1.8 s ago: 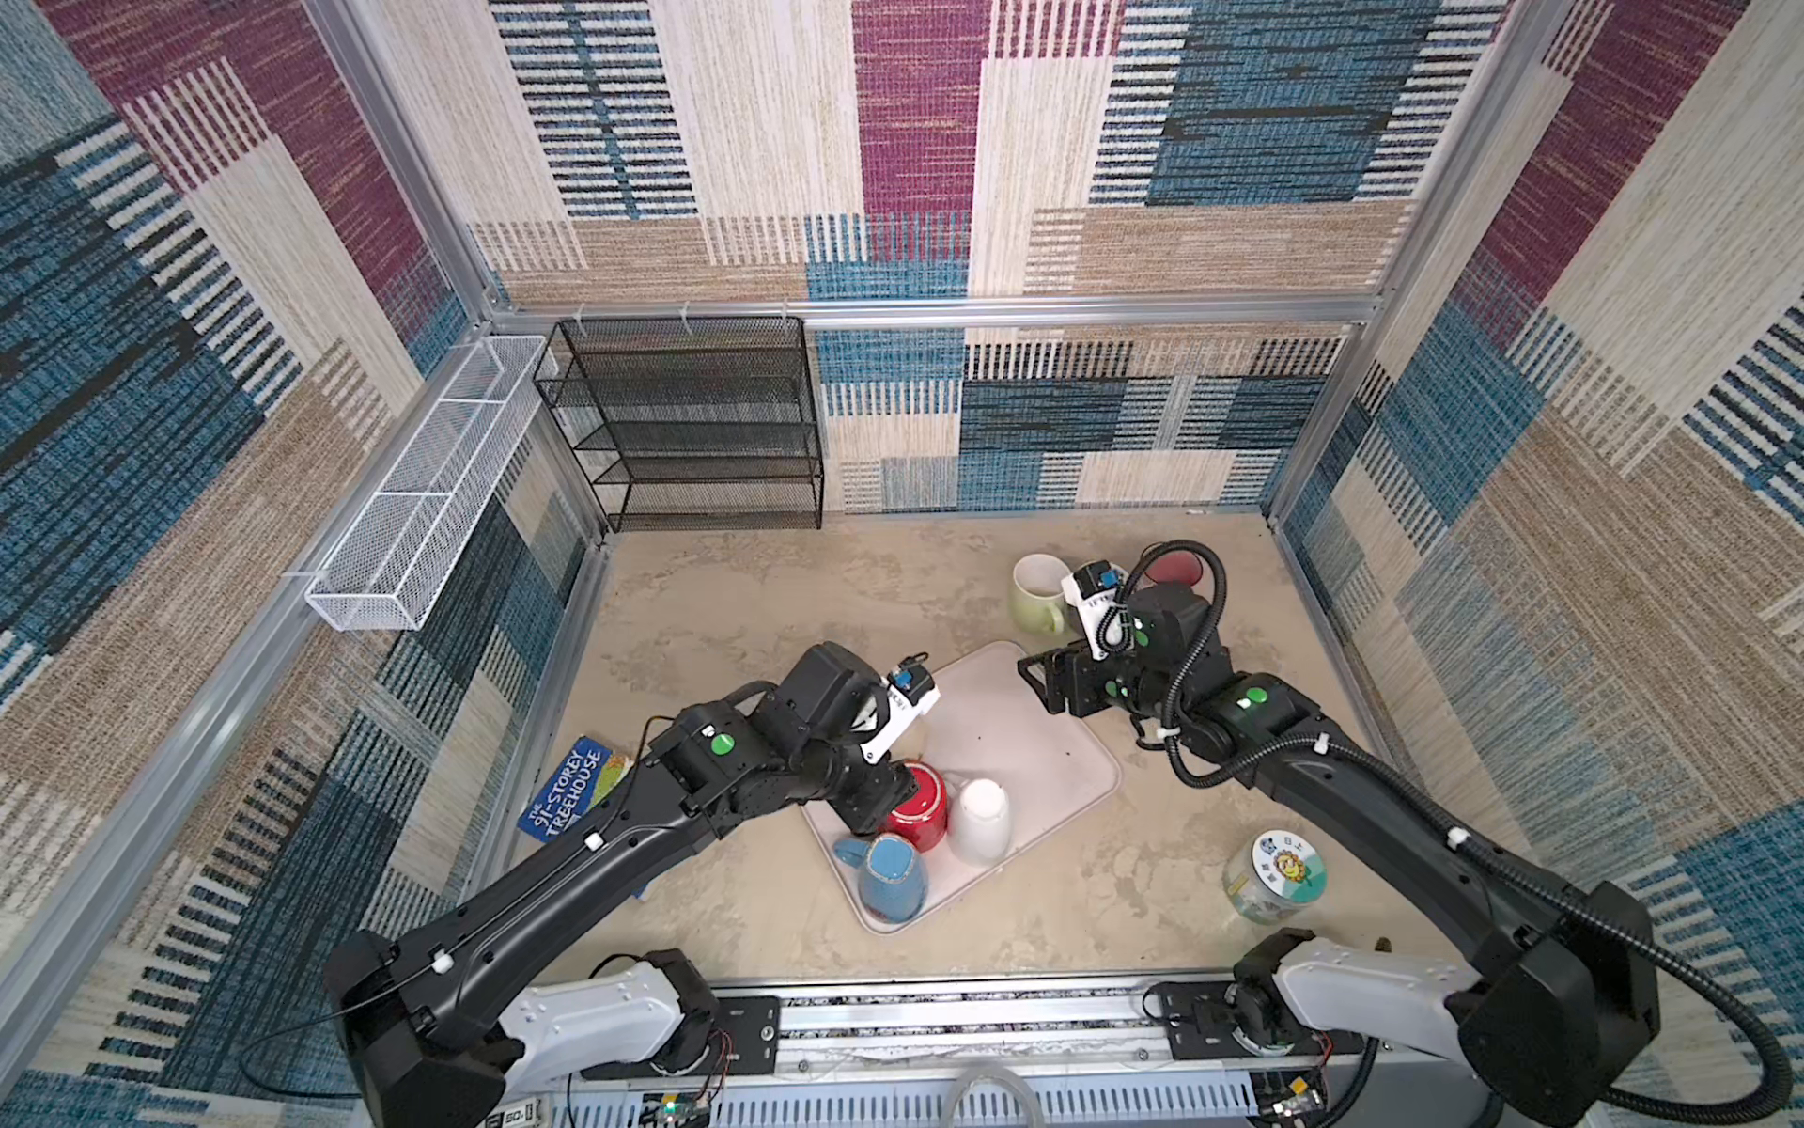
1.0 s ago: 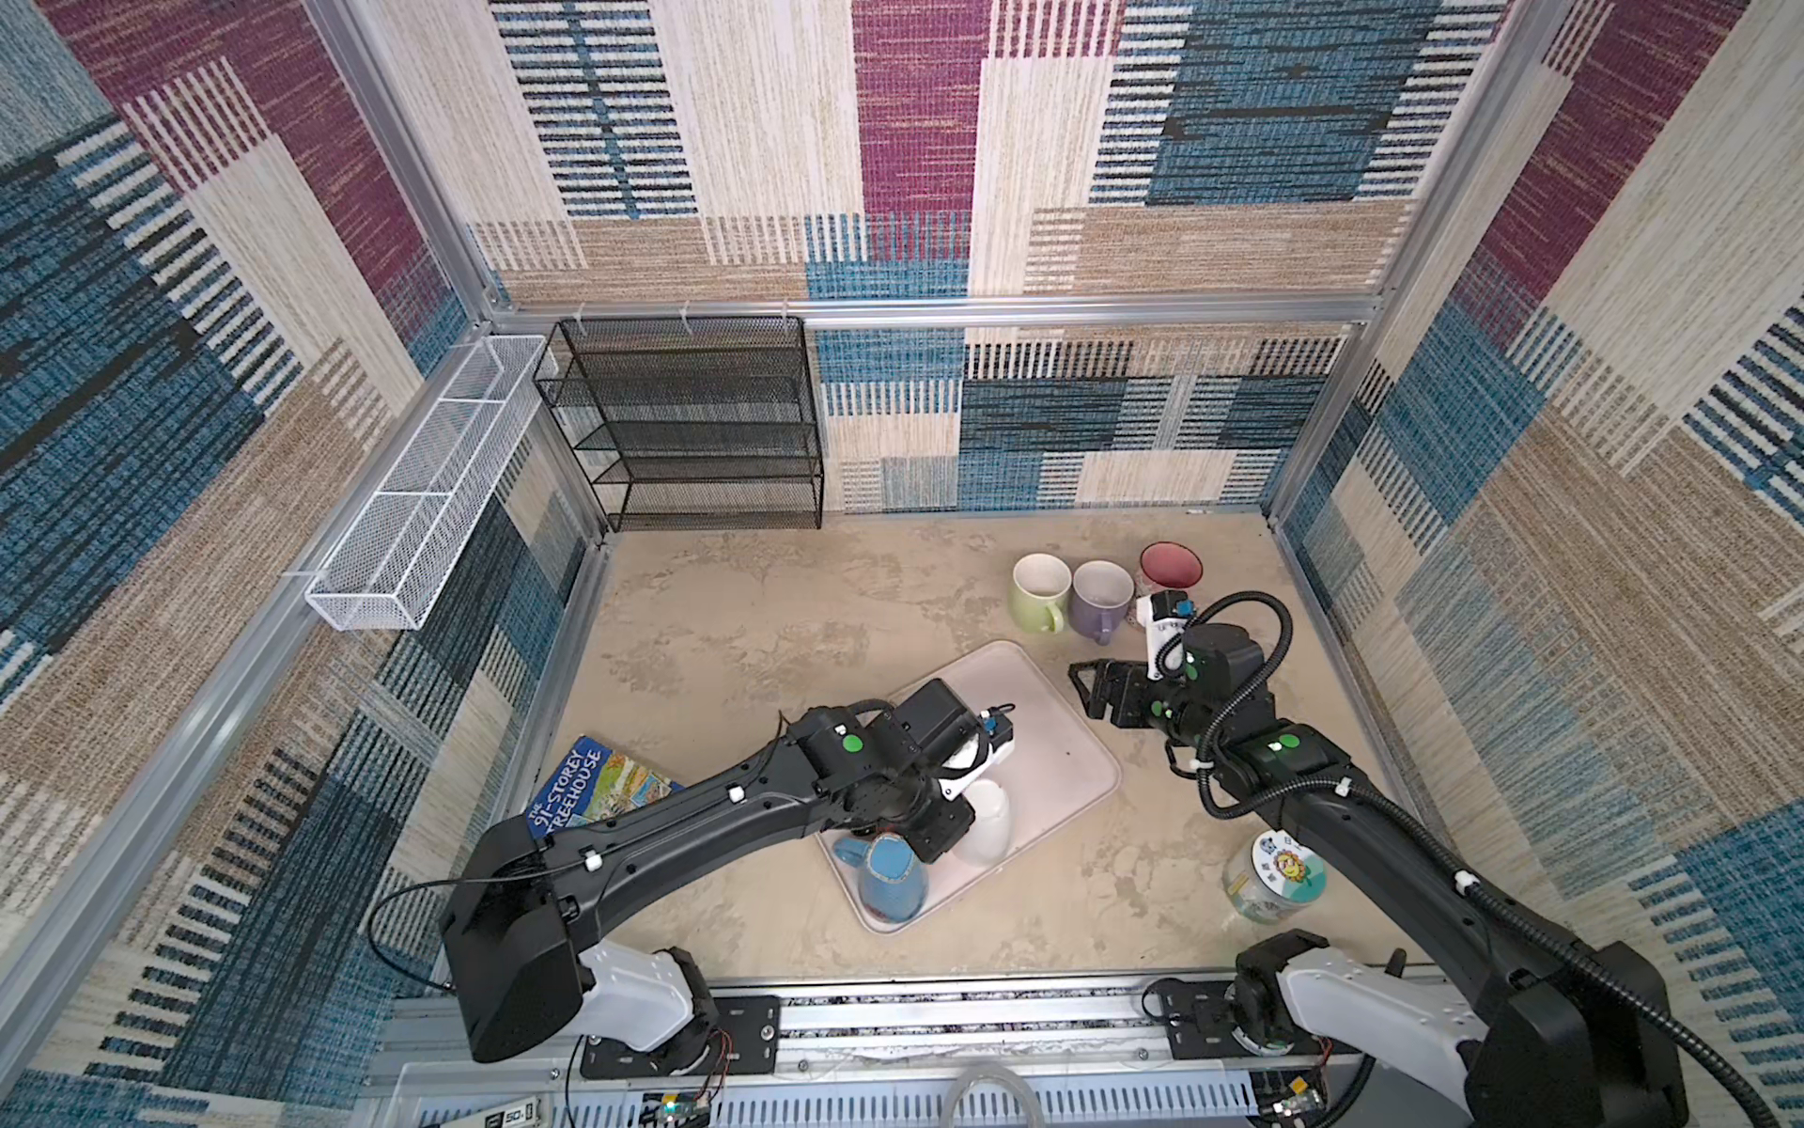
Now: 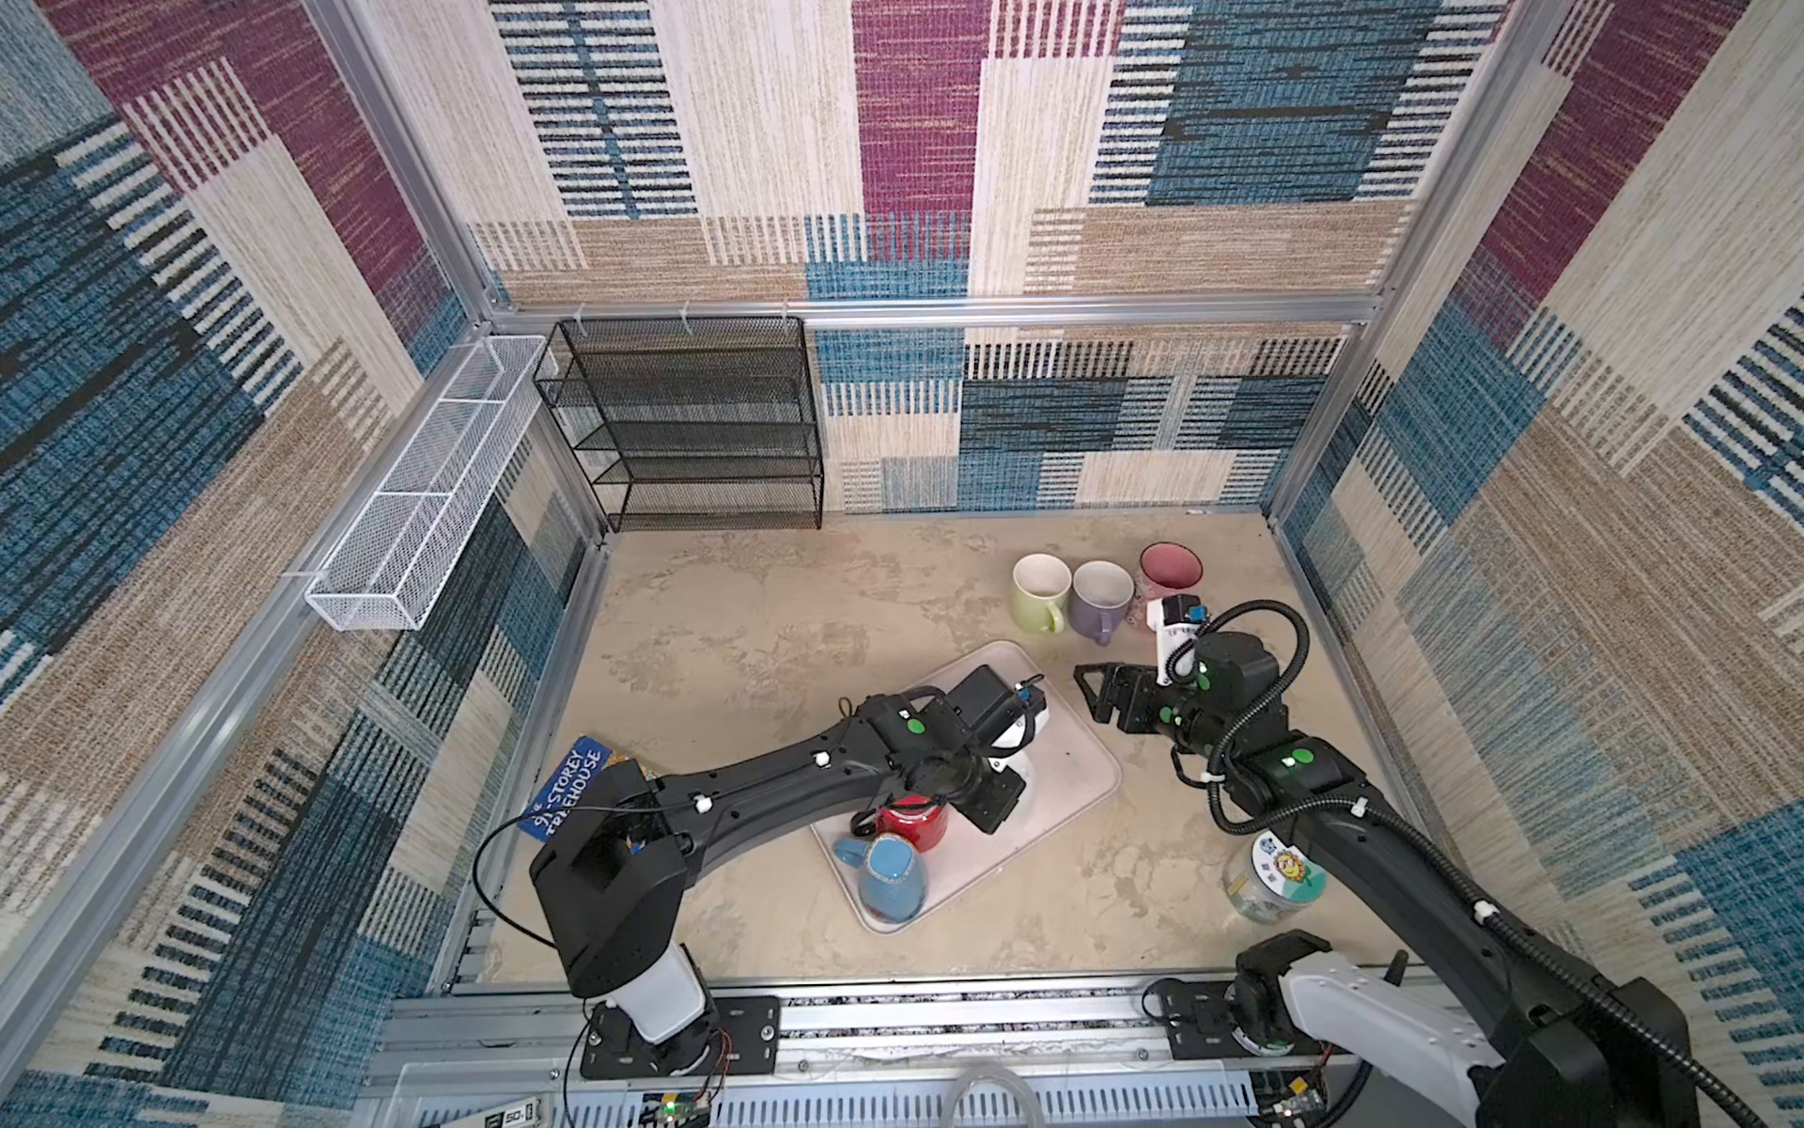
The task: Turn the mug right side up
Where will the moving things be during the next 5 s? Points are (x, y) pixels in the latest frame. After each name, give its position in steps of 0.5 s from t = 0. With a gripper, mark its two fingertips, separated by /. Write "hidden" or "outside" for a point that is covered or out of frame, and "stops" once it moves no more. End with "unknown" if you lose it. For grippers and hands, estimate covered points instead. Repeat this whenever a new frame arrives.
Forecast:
white mug: (998, 787) (1014, 760) (1017, 756) (1018, 756) (1018, 754) (1019, 751) (1027, 739) (1038, 721) stops
robot's left gripper: (996, 792)/(1012, 805) (1012, 747)/(1029, 757) (980, 711)/(1001, 722) (921, 688)/(941, 692) (919, 687)/(937, 688) (960, 695)/(977, 697) (977, 715)/(993, 718) (992, 743)/(1008, 747) (983, 730)/(1004, 739) (1002, 737)/(1037, 758) (1012, 733)/(1036, 748)
robot's right gripper: (1077, 671)/(1129, 675) (1074, 684)/(1125, 687) (1041, 716)/(1088, 713) (1022, 756)/(1068, 752) (1005, 801)/(1053, 799) (1002, 783)/(1045, 785) (1024, 758)/(1062, 764) (1039, 745)/(1076, 752) (1053, 725)/(1093, 732) (1094, 725)/(1140, 739) (1096, 735)/(1141, 748)

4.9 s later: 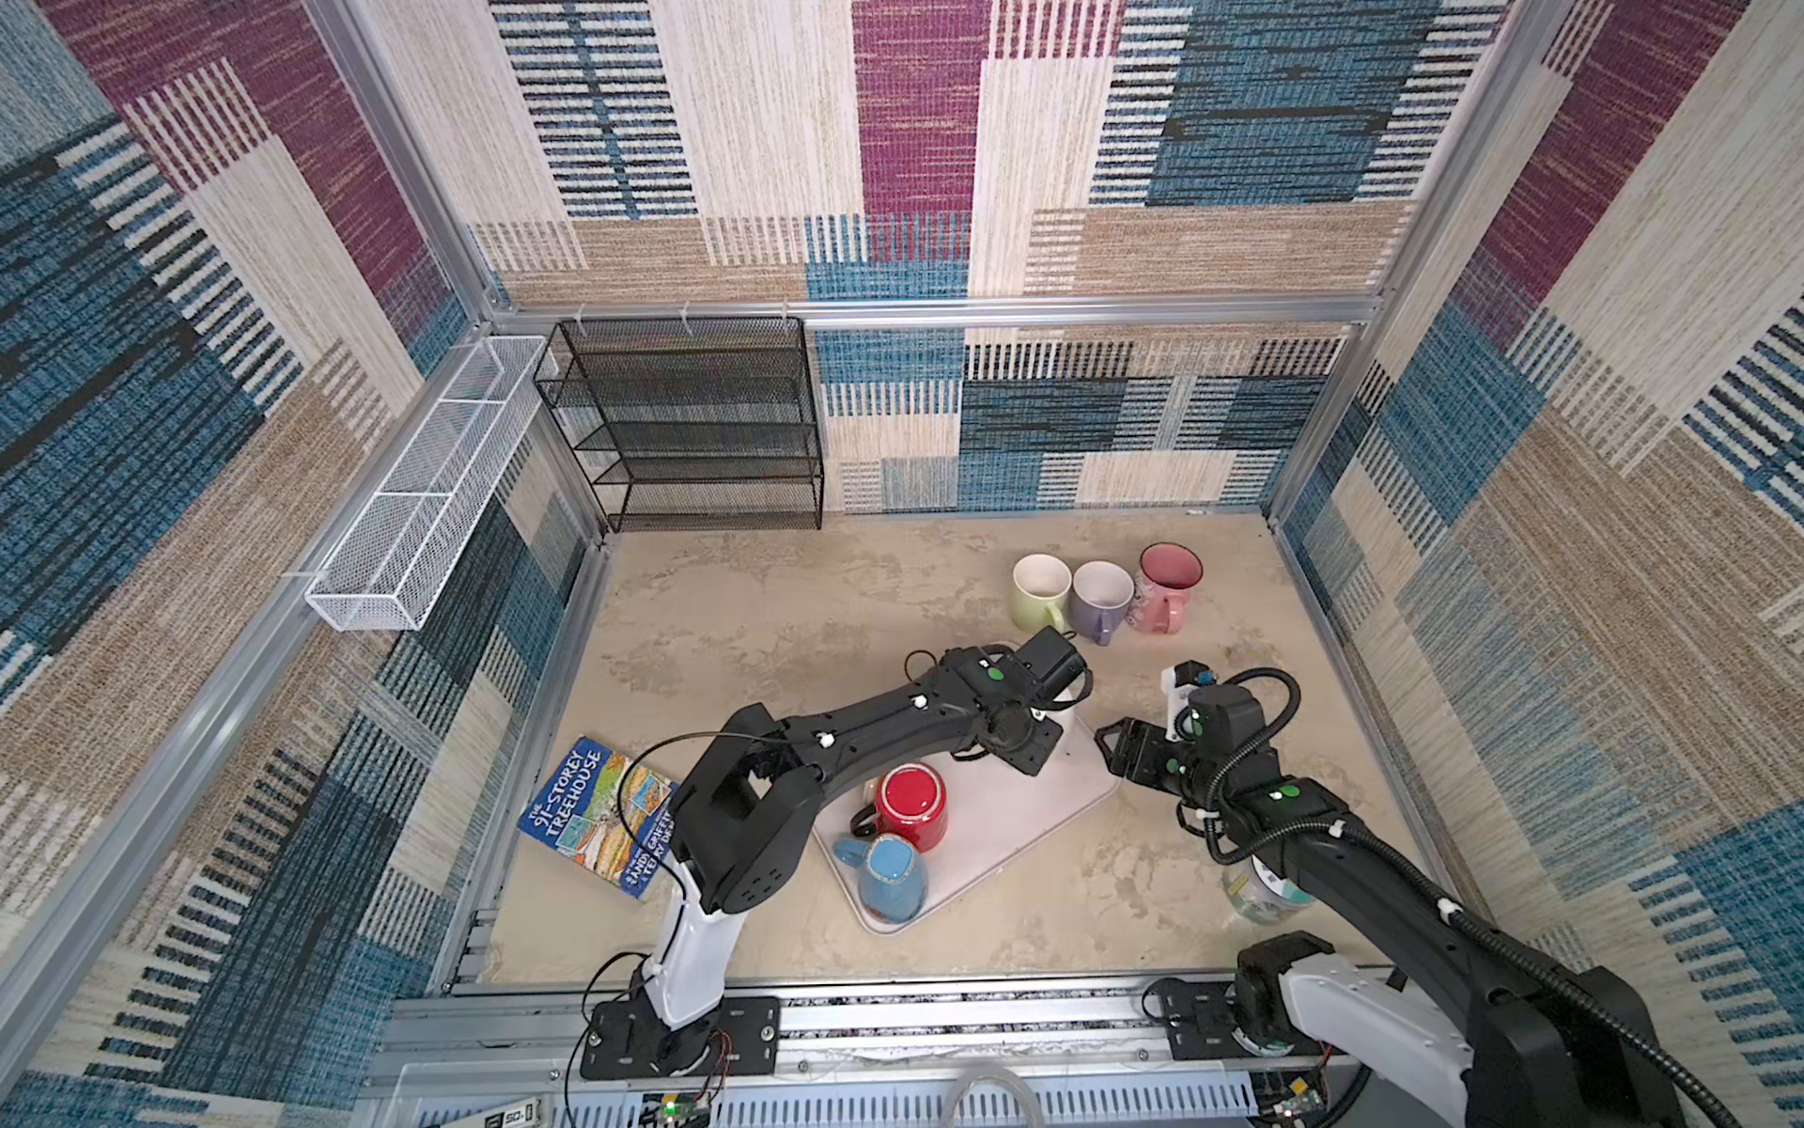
white mug: (1043, 713) (1043, 713) (1043, 713) (1043, 713) (1041, 709) (1017, 694) (961, 672) (963, 637) (973, 606) (979, 585) (981, 572)
robot's left gripper: (1010, 735)/(1036, 751) (1021, 728)/(1040, 740) (1023, 730)/(1039, 740) (1027, 732)/(1035, 737) (1017, 728)/(1024, 734) (992, 722)/(1000, 727) (932, 710)/(939, 713) (950, 669)/(954, 670) (963, 639)/(965, 640) (969, 626)/(971, 627) (973, 620)/(974, 621)
robot's right gripper: (1097, 735)/(1141, 749) (1095, 735)/(1138, 748) (1094, 734)/(1136, 746) (1094, 733)/(1136, 745) (1089, 725)/(1128, 731) (1078, 718)/(1111, 715) (1076, 742)/(1093, 717) (1064, 746)/(1069, 716) (1038, 702)/(1039, 670) (1000, 648)/(1000, 620) (985, 631)/(984, 614)

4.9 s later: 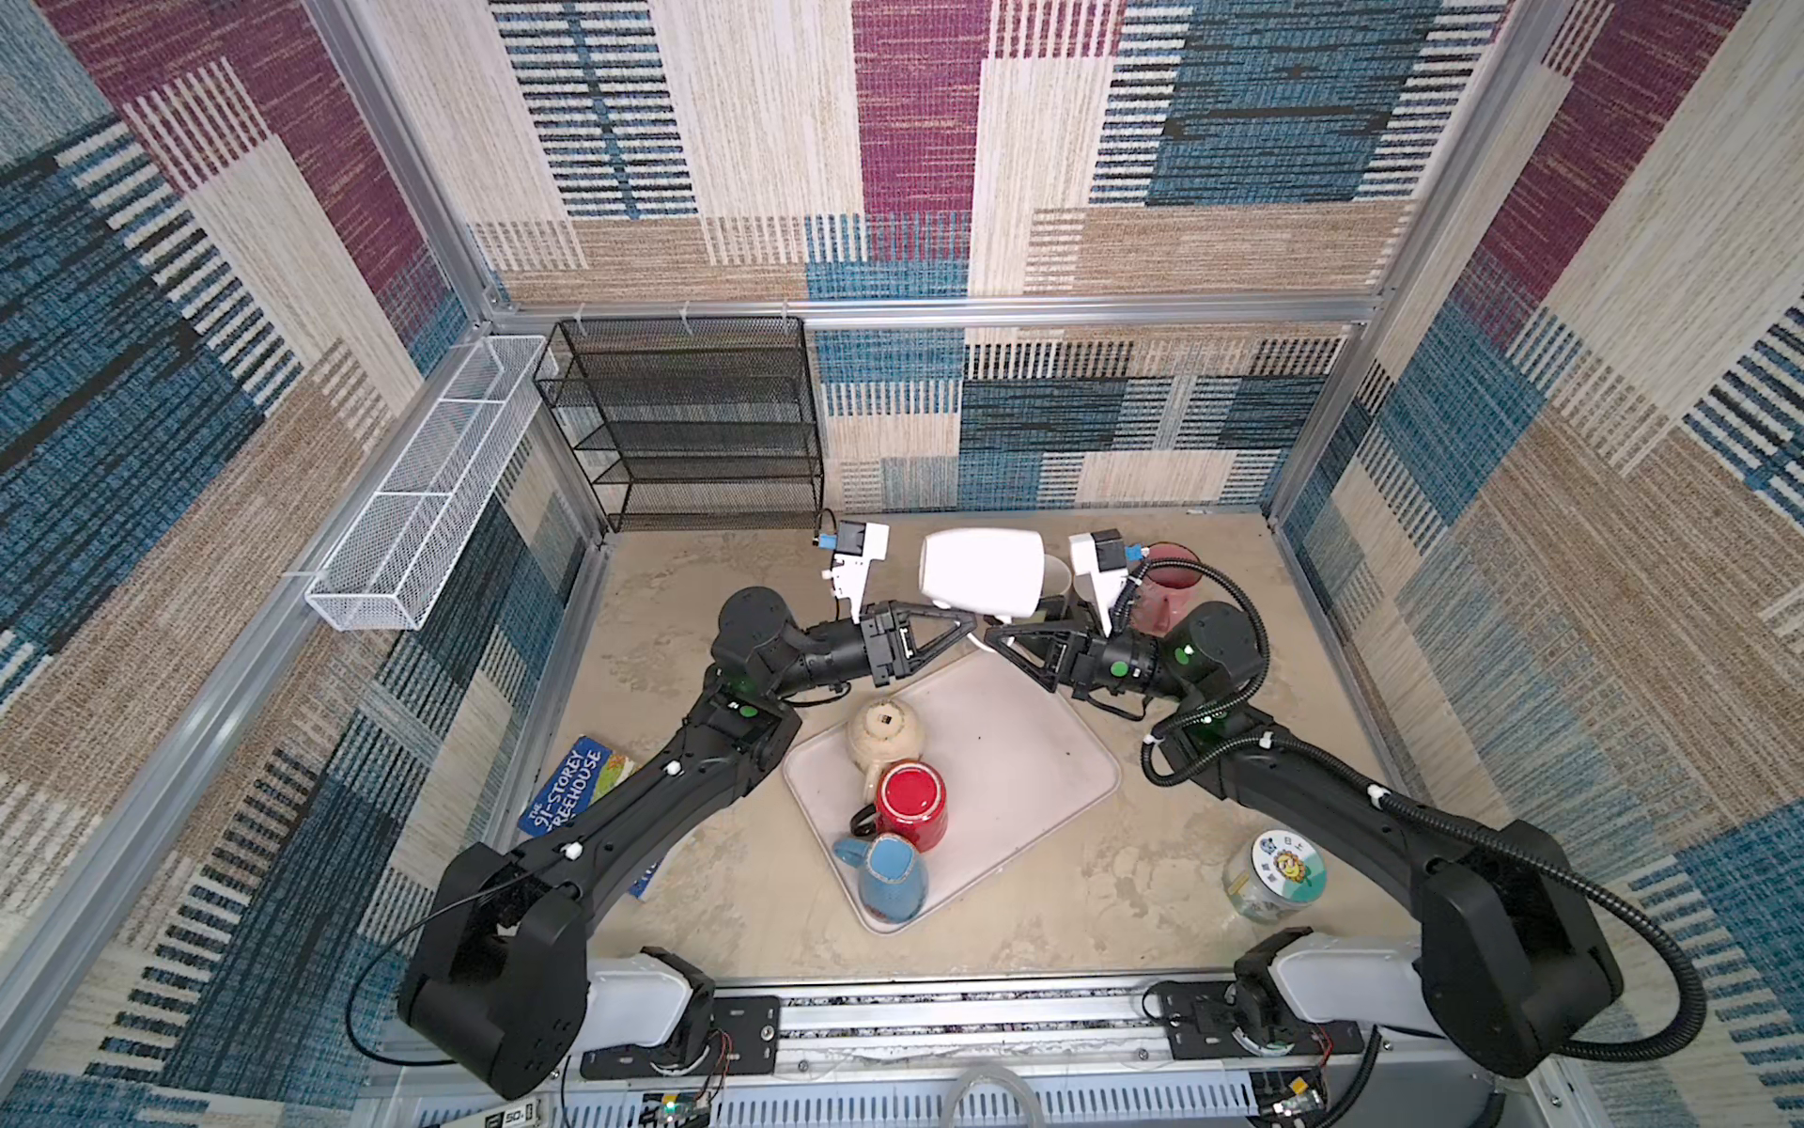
robot's left gripper: (973, 620)/(974, 621) (972, 620)/(974, 622) (960, 630)/(971, 638) (862, 636)/(914, 650) (788, 686)/(863, 695) (750, 695)/(828, 690) (729, 708)/(808, 691) (732, 711)/(810, 700) (745, 717)/(820, 707) stops
robot's right gripper: (986, 634)/(985, 615) (985, 625)/(984, 623) (997, 624)/(997, 619) (992, 601)/(996, 599) (981, 601)/(989, 600) (977, 592)/(986, 591) (980, 598)/(988, 596) (982, 609)/(991, 607) (990, 621)/(998, 618) stops

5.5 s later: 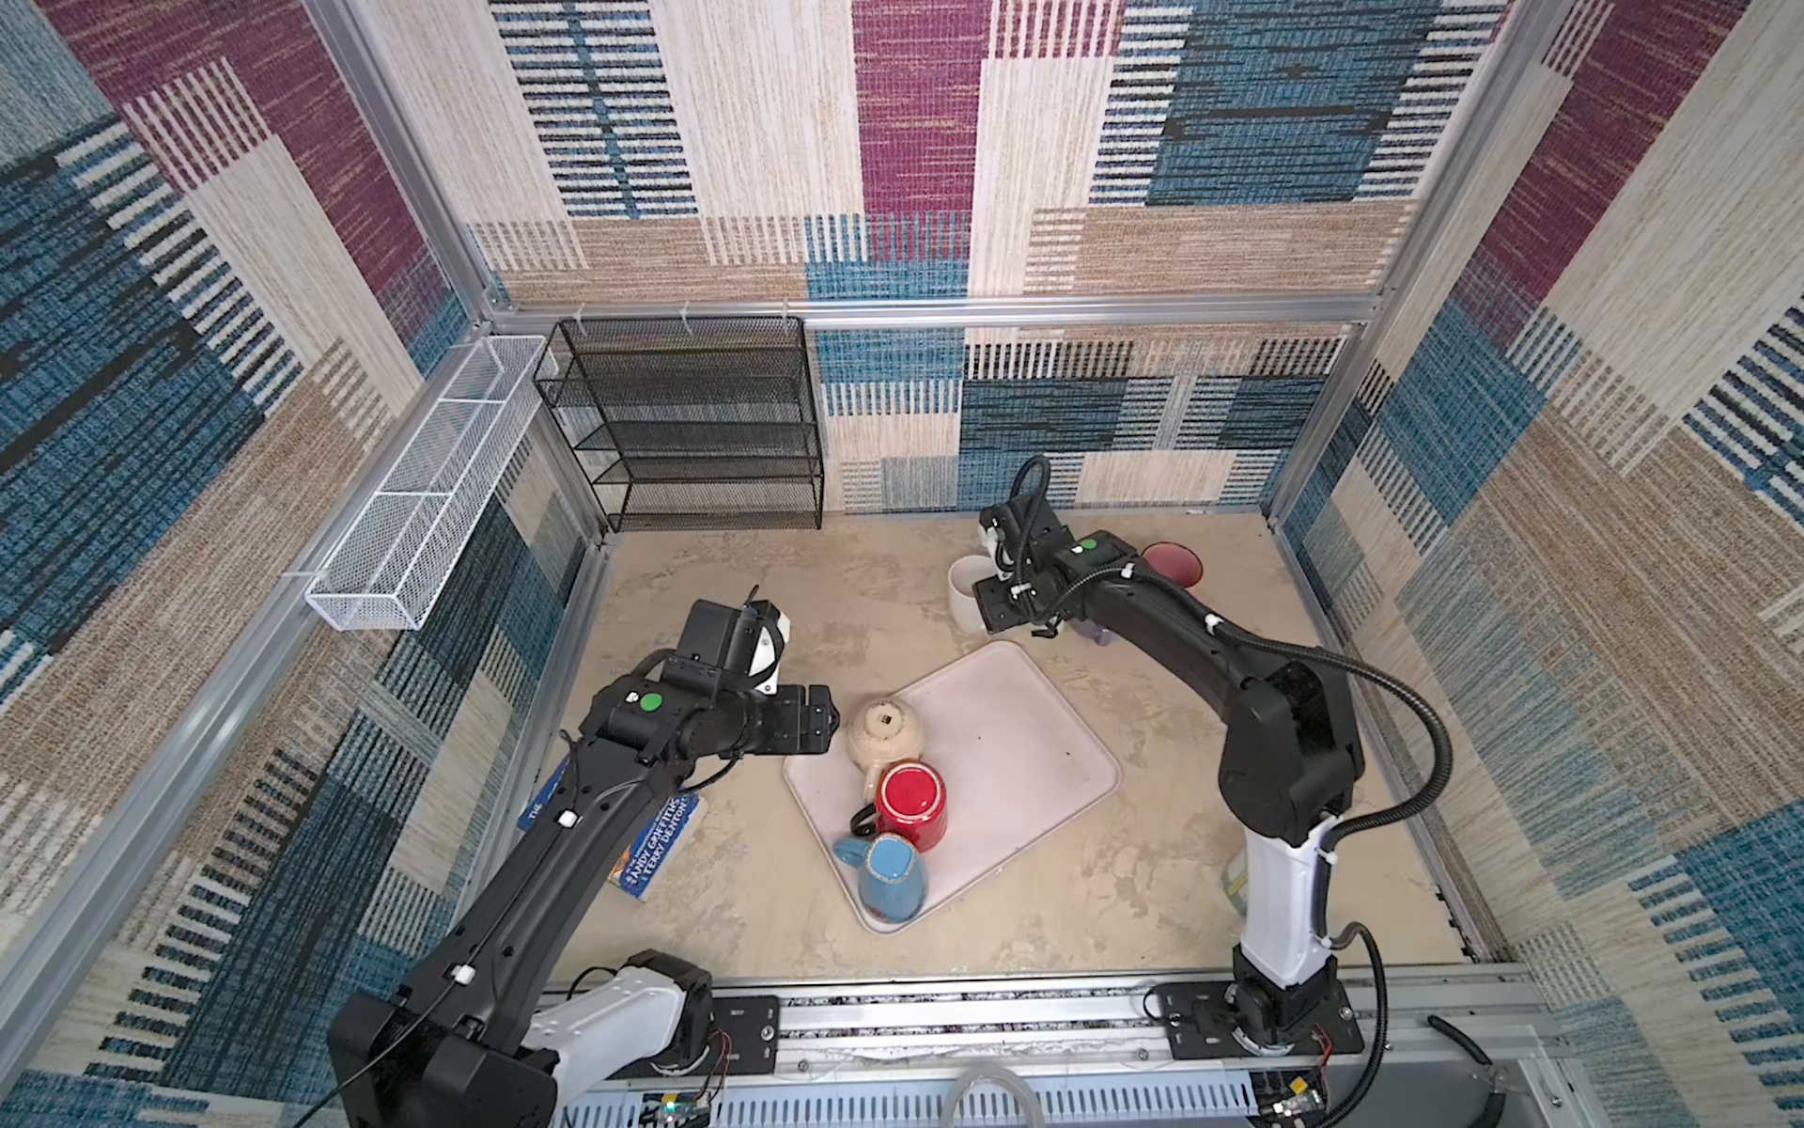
red mug: (910, 804) (910, 804) (910, 804) (910, 804) (917, 802) (943, 787) (974, 762) (983, 754) hidden hidden hidden
robot's left gripper: (770, 723)/(837, 721) (831, 737)/(878, 752) (850, 764)/(874, 774) (862, 793)/(876, 799) (885, 812)/(894, 816) (929, 797)/(936, 801) (987, 765)/(994, 768) (949, 758)/(987, 775) (944, 765)/(985, 784) (958, 764)/(983, 776) (963, 765)/(979, 772)
robot's right gripper: (982, 610)/(1022, 597) (1005, 621)/(1052, 606) (1025, 658)/(1079, 639) (1031, 664)/(1084, 645) (1032, 665)/(1085, 646) (1038, 662)/(1091, 644) (1053, 657)/(1109, 646) (1059, 652)/(1117, 647) (1071, 661)/(1130, 663) stops

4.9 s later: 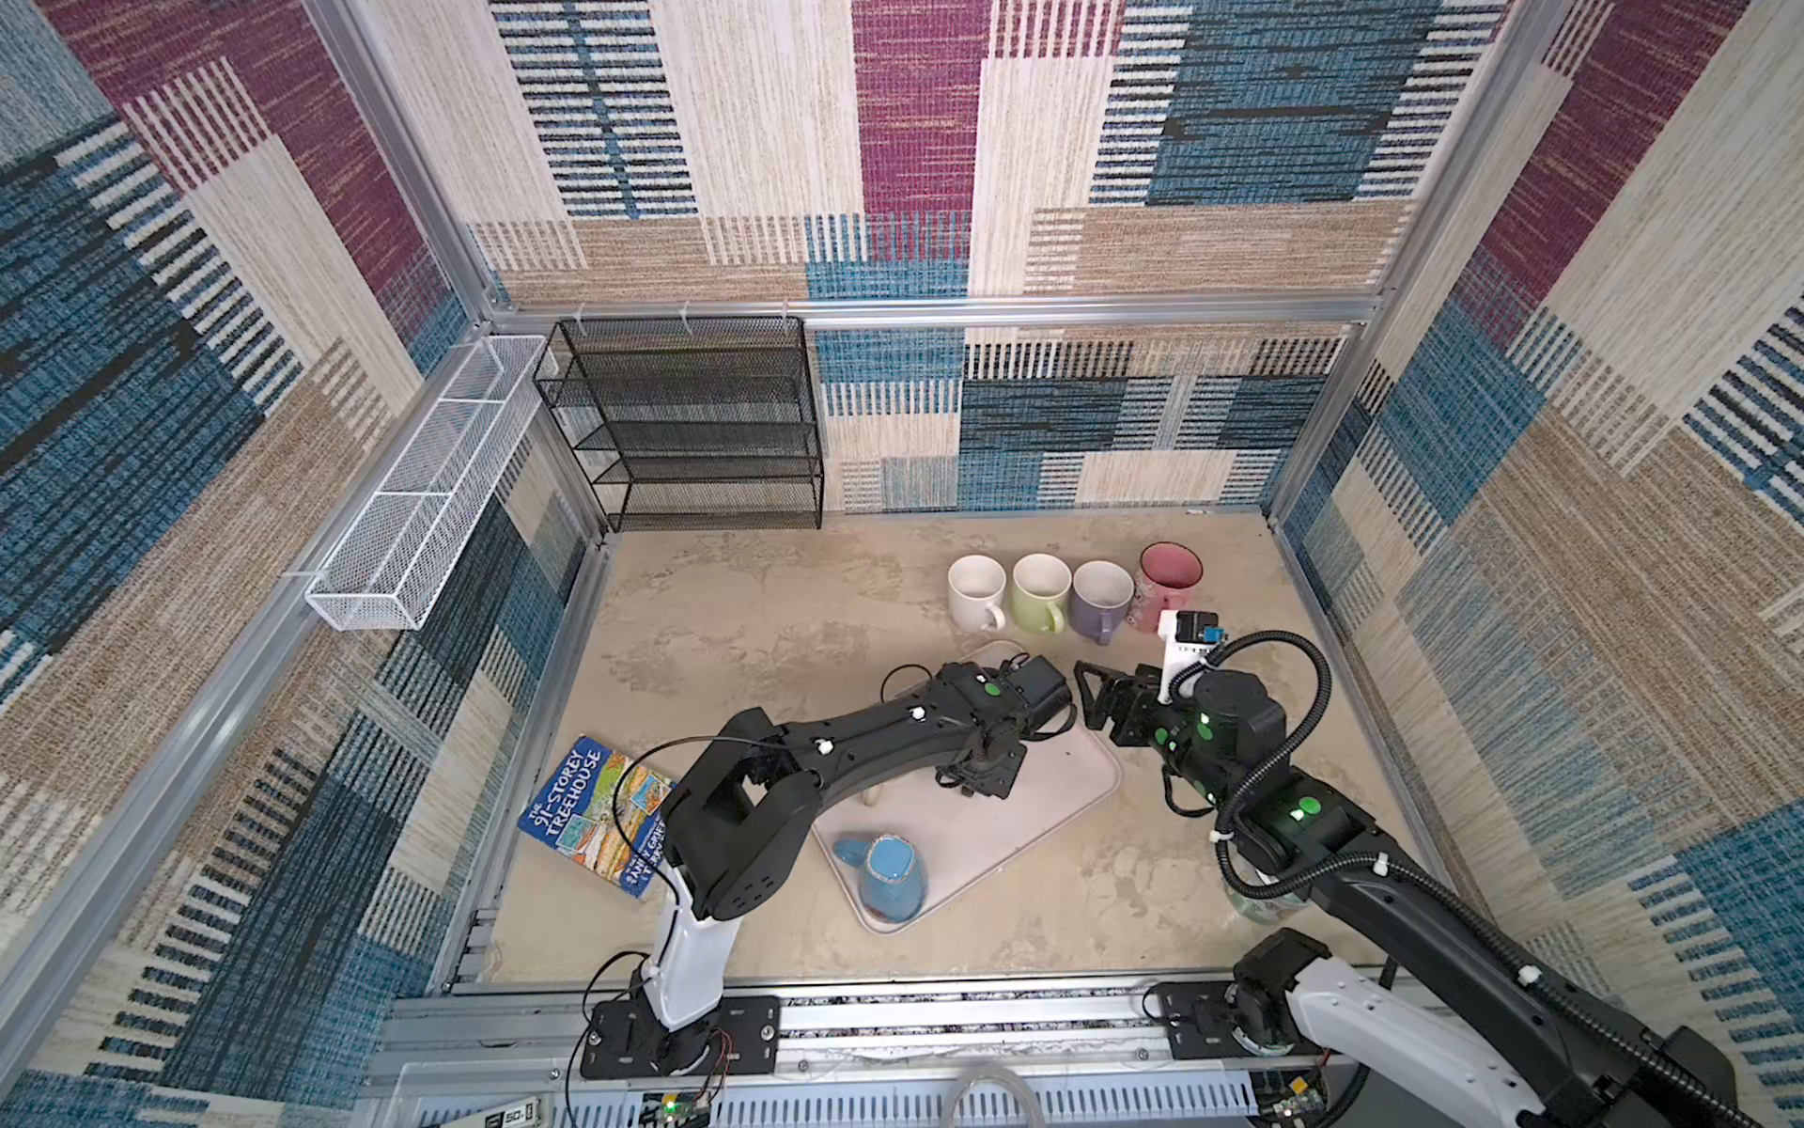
red mug: hidden hidden hidden (988, 742) (975, 717) (953, 692) (957, 654) (960, 616) (968, 592) (973, 582) (974, 574)
robot's left gripper: (961, 765)/(980, 773) (961, 763)/(980, 771) (967, 763)/(976, 767) (962, 764)/(972, 767) (943, 755)/(952, 757) (918, 732)/(927, 733) (924, 695)/(931, 695) (944, 659)/(949, 659) (961, 640)/(965, 639) (970, 627)/(973, 626) (974, 622)/(977, 621)
robot's right gripper: (1078, 666)/(1136, 670) (1077, 668)/(1136, 672) (1077, 669)/(1135, 673) (1069, 670)/(1126, 670) (1065, 669)/(1119, 665) (1041, 685)/(1079, 668) (1019, 703)/(1036, 678) (1012, 699)/(1015, 674) (1003, 667)/(1003, 648) (991, 642)/(991, 628) (986, 630)/(984, 621)

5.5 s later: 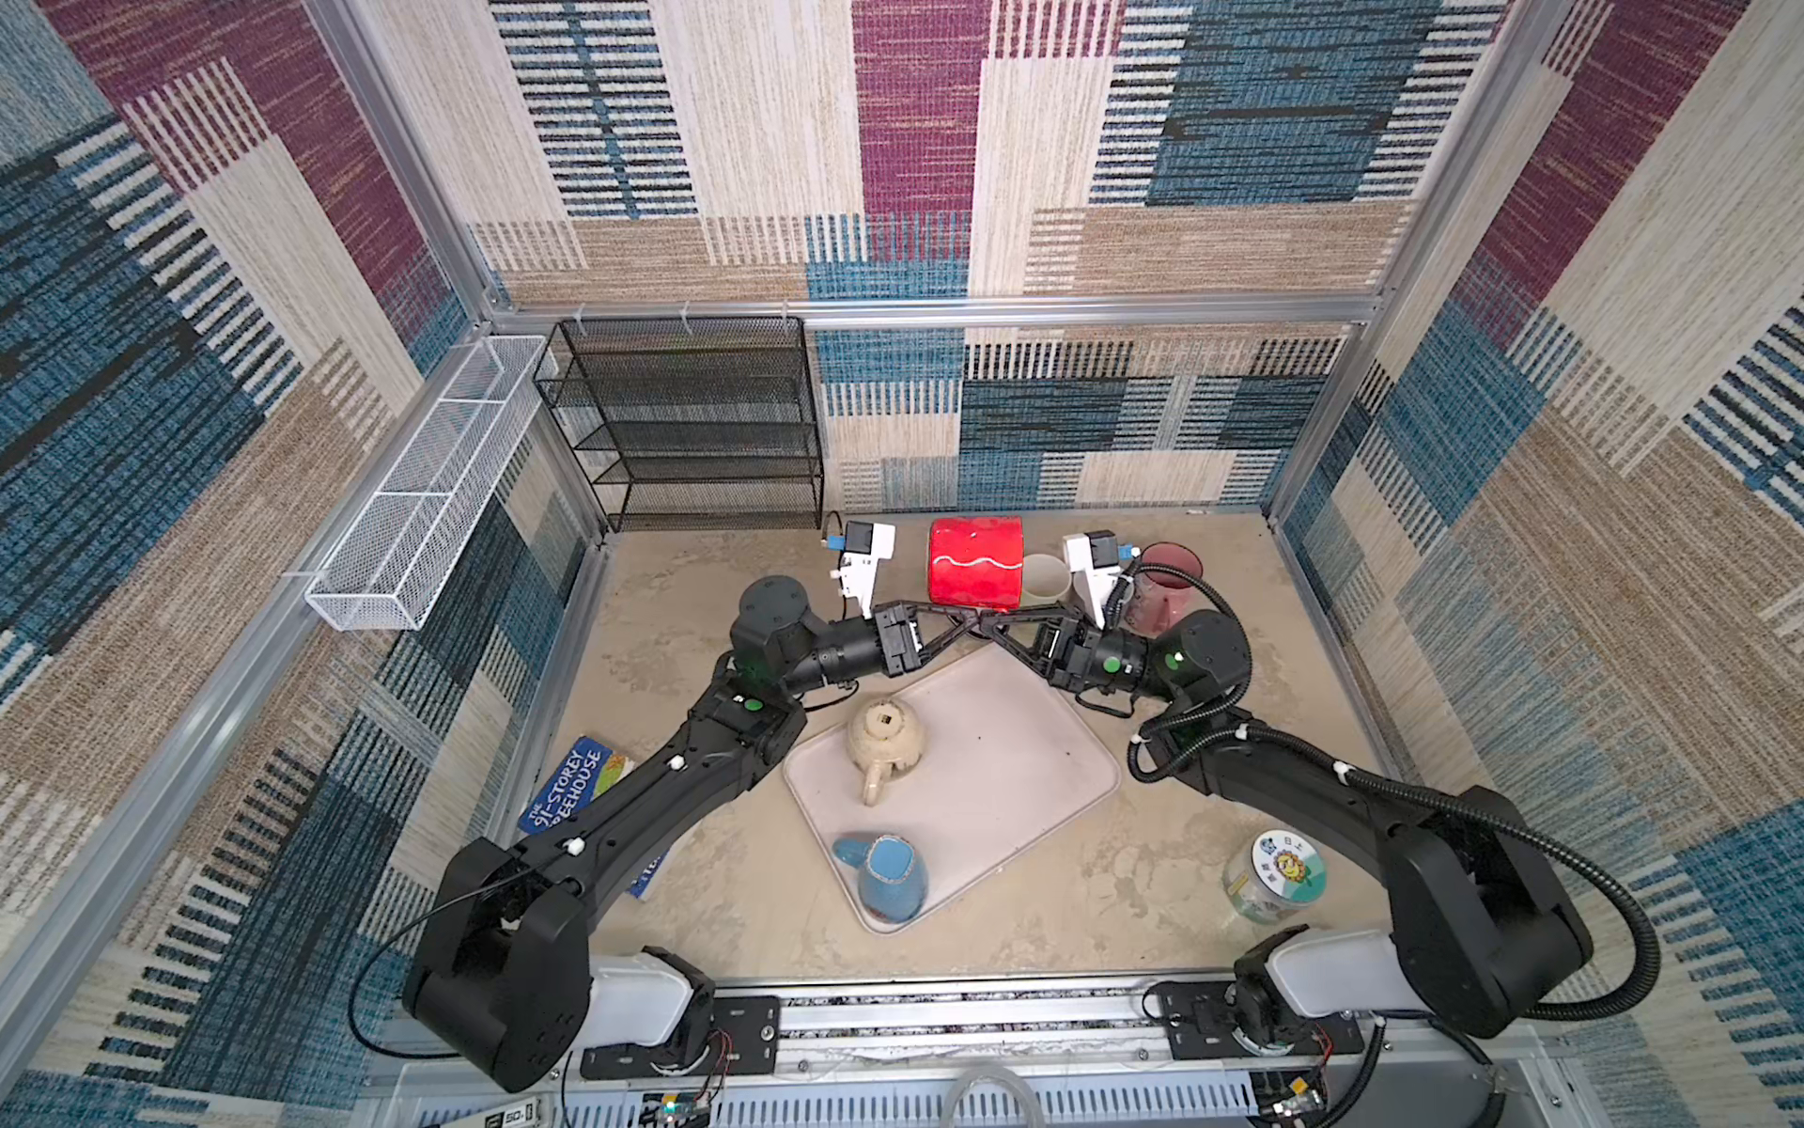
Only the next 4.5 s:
red mug: (975, 567) (978, 565) (968, 563) (940, 569) (917, 578) (913, 594) (919, 610) stops
robot's left gripper: (974, 618)/(977, 618) (960, 639)/(974, 641) (884, 664)/(921, 669) (796, 705)/(848, 708) (758, 720)/(813, 723) (752, 723)/(807, 724) (753, 725)/(807, 726) (756, 727)/(810, 727) (774, 734)/(822, 735) (805, 740)/(851, 749)
robot's right gripper: (982, 621)/(981, 619) (990, 625)/(989, 620) (987, 605)/(991, 602) (949, 615)/(956, 613) (931, 609)/(940, 607) (925, 626)/(933, 623) (933, 641)/(941, 637) (932, 644)/(941, 640) (924, 636)/(945, 627) (934, 632)/(969, 617)

